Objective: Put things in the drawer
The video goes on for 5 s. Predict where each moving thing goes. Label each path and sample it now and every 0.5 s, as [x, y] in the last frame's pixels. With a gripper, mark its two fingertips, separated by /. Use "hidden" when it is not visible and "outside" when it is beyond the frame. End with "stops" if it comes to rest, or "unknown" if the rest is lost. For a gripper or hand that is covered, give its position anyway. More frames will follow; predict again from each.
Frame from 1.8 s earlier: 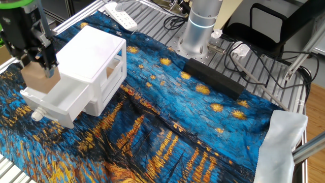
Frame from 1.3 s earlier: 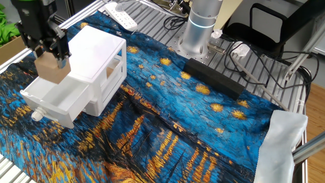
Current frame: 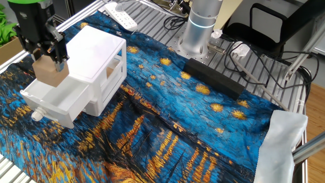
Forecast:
wooden block: [51, 71] [48, 72] [49, 72] [49, 72] [48, 72] [49, 72] [49, 72] [49, 72] [49, 76] [49, 80] [50, 84]
gripper: [56, 69]/[38, 63] [52, 70]/[34, 64] [54, 70]/[37, 63] [53, 70]/[36, 64] [54, 70]/[36, 63] [53, 70]/[36, 63] [53, 70]/[36, 63] [53, 70]/[36, 63] [54, 75]/[37, 68] [54, 79]/[38, 72] [55, 83]/[39, 76]

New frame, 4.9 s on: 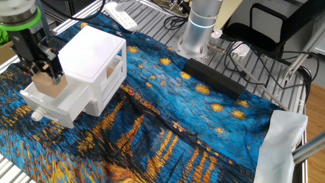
wooden block: [50, 83] [51, 88] [53, 92] [54, 94] [54, 97] [55, 100] [55, 101] stops
gripper: [55, 83]/[39, 76] [56, 87]/[40, 81] [58, 91]/[43, 85] [59, 96]/[44, 89] [60, 99]/[45, 93] [60, 101]/[45, 95] [61, 102]/[46, 95] [60, 102]/[46, 95] [61, 102]/[46, 94] [58, 99]/[47, 94] [57, 95]/[47, 90]

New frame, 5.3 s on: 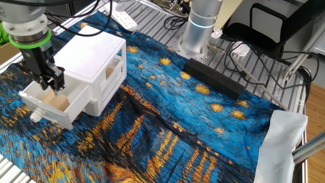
gripper: [55, 94]/[45, 89] [50, 95]/[40, 90] [47, 98]/[36, 93] [43, 105]/[32, 100] [40, 111]/[29, 105] [37, 116]/[26, 110] [38, 120]/[27, 114] [38, 122]/[27, 116] [38, 121]/[27, 116] [38, 122]/[27, 117] [39, 123]/[29, 119]

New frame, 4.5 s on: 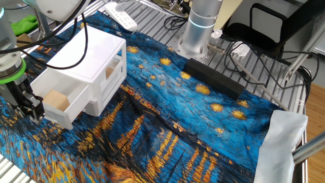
wooden block: [55, 103] [55, 103] [55, 103] [55, 102] [56, 99] [61, 94] [65, 90] [66, 90] [66, 90] [66, 89] [69, 87]
white plastic drawer with knob: [58, 98] [58, 98] [58, 98] [59, 97] [60, 94] [64, 89] [68, 86] [69, 85] [69, 85] [70, 84] [72, 82]
gripper: [38, 122]/[27, 117] [39, 123]/[28, 118] [37, 123]/[31, 120] [36, 121]/[30, 118] [39, 118]/[33, 115] [43, 113]/[37, 111] [49, 108]/[43, 106] [49, 108]/[43, 105] [49, 108]/[44, 105] [50, 106]/[44, 104] [52, 104]/[46, 102]

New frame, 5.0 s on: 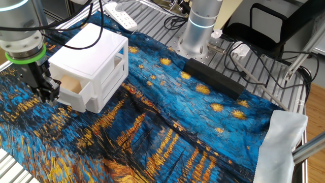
wooden block: [69, 87] [70, 86] [70, 86] [70, 87] [69, 90] [68, 92] [67, 93] stops
white plastic drawer with knob: [72, 82] [74, 81] [74, 82] [74, 82] [72, 85] [71, 87] [71, 88] stops
gripper: [52, 105]/[46, 102] [54, 103]/[48, 101] [54, 103]/[49, 101] [53, 105]/[48, 103] [53, 109]/[47, 106] [51, 112]/[45, 109] stops

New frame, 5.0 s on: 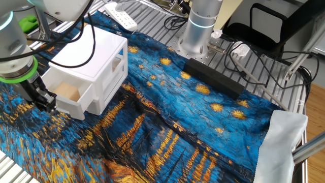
wooden block: [66, 94] [67, 94] [66, 94] [66, 94] [66, 94] [66, 94] [66, 93] [68, 91] [70, 89] [72, 87] [74, 85]
white plastic drawer with knob: [70, 89] [70, 88] [70, 89] [69, 89] [69, 89] [69, 88] [70, 88] [72, 86] [73, 84] [75, 82] [77, 81]
gripper: [50, 113]/[44, 111] [50, 113]/[45, 110] [50, 113]/[44, 111] [50, 113]/[44, 111] [49, 113]/[44, 111] [49, 112]/[44, 110] [50, 111]/[44, 109] [51, 110]/[45, 107] [53, 107]/[47, 105] [55, 105]/[49, 103] [57, 103]/[51, 101]

